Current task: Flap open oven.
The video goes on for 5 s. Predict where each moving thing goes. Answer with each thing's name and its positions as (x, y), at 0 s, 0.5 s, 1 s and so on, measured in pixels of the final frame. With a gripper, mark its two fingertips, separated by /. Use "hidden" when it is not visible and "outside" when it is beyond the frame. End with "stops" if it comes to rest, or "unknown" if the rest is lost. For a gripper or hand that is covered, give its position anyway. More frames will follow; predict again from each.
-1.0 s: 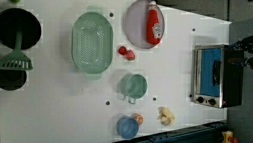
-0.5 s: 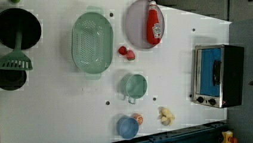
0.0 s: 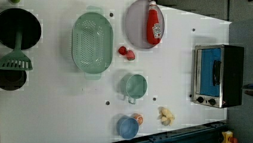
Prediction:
blue oven door with black handle: (210, 73) (210, 73) (210, 73) (210, 73) (210, 73) (210, 73) (209, 73) (204, 73) (196, 72) (190, 72) (189, 71)
robot gripper: (244, 92)/(242, 87) (237, 90)/(235, 87) (232, 86)/(230, 84) (227, 82)/(225, 80) (221, 78)/(220, 77) (217, 75)/(217, 74) (215, 75)/(214, 74) (205, 74)/(205, 73) (186, 73)/(189, 73) (173, 75)/(179, 74) (171, 70)/(176, 70)

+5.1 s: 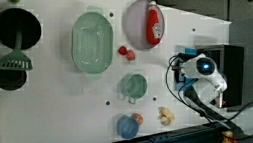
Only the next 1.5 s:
robot gripper: (172, 68)/(176, 69) (193, 62)/(191, 60) (206, 71)/(207, 69) (234, 82)/(231, 79)

